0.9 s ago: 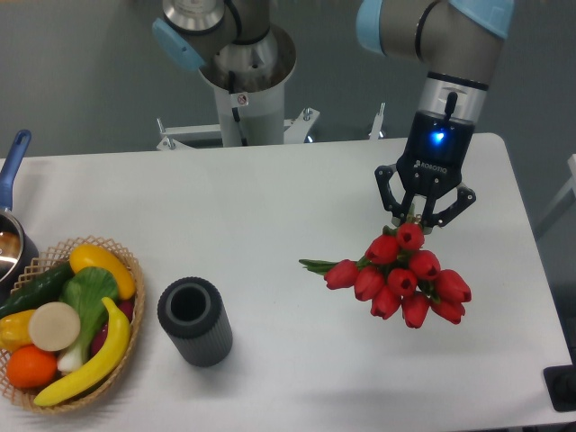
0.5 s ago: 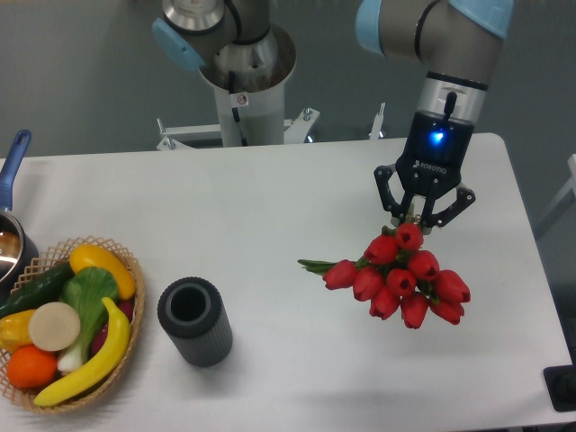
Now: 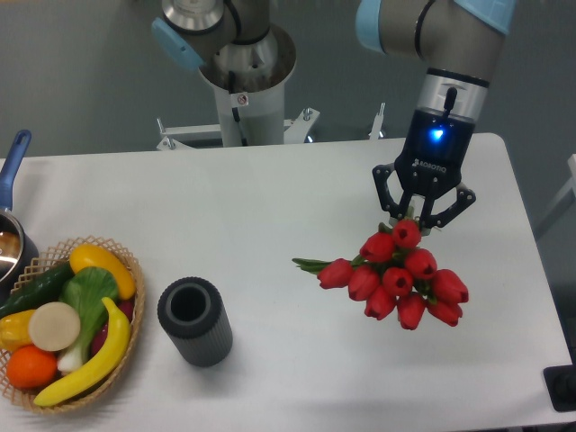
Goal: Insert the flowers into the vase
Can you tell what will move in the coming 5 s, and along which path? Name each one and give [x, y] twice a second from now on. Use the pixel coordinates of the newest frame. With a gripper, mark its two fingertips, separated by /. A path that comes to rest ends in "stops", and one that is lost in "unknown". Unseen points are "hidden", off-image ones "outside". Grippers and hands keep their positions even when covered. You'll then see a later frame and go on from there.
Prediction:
red tulip bouquet: [396, 272] [331, 269] [245, 214] [183, 187] [157, 198] [132, 209] [112, 221] [112, 242] [117, 265] [137, 282] [150, 290]
gripper: [414, 249]/[395, 244] [363, 262]/[345, 253] [279, 247]/[263, 233] [217, 231]/[204, 216] [170, 239]/[160, 223] [147, 255]/[138, 238] [151, 266]/[142, 249] [145, 281]/[137, 264] [149, 291]/[141, 274] [170, 305]/[162, 288] [177, 312]/[169, 296]

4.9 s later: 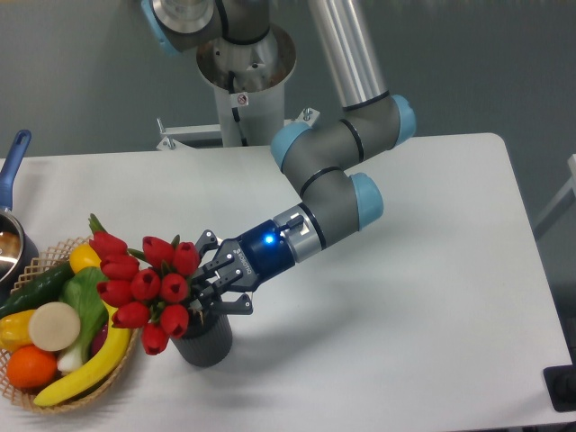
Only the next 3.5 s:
red tulip bouquet: [149, 288] [152, 298] [155, 307] [161, 306] stops
gripper: [176, 310]/[168, 294] [179, 315]/[171, 298] [185, 322]/[170, 292] [208, 327]/[180, 277] [247, 302]/[213, 257] [326, 274]/[283, 240] [416, 211]/[363, 193] [439, 147]/[387, 135]

